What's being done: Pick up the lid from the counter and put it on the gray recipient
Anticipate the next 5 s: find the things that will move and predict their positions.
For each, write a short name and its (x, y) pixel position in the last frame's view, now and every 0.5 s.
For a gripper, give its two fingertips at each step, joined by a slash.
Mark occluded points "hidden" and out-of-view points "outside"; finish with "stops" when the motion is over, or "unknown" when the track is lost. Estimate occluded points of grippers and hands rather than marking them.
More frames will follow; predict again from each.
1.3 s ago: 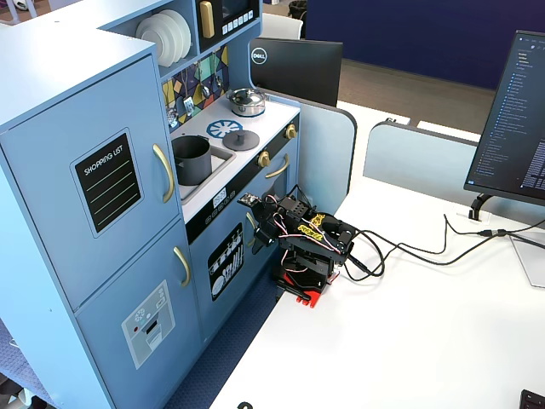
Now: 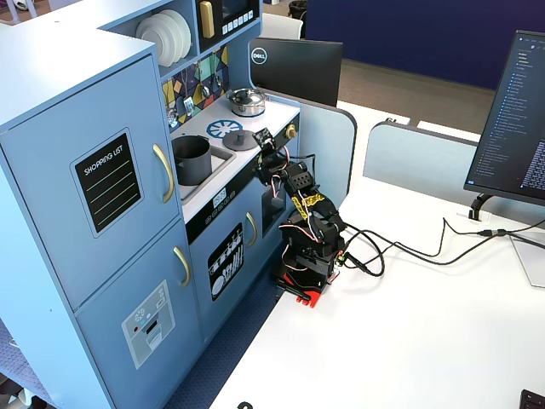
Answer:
gray pot lid: (241, 140) (241, 140) (241, 140) (241, 140) (240, 136) (239, 131) (232, 131) (216, 135) (200, 140) (190, 144) (190, 145)
black robot gripper: (254, 174)/(257, 172) (248, 152)/(259, 154) (240, 144)/(253, 145) (232, 140)/(247, 138) (232, 134)/(244, 133) (233, 129)/(241, 128) (227, 128)/(233, 126) (210, 134)/(216, 131) (193, 140)/(198, 135) (182, 144)/(187, 139) (180, 146)/(185, 140)

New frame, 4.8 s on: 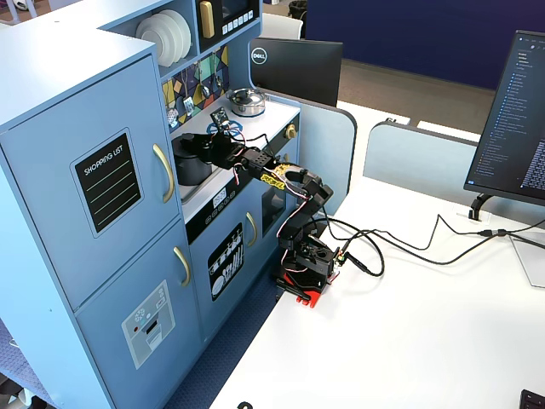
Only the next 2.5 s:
black robot gripper: (181, 145)/(186, 140) (178, 147)/(183, 141) (178, 151)/(193, 136) (205, 164)/(220, 150) (233, 202)/(242, 195) (254, 251)/(256, 250)

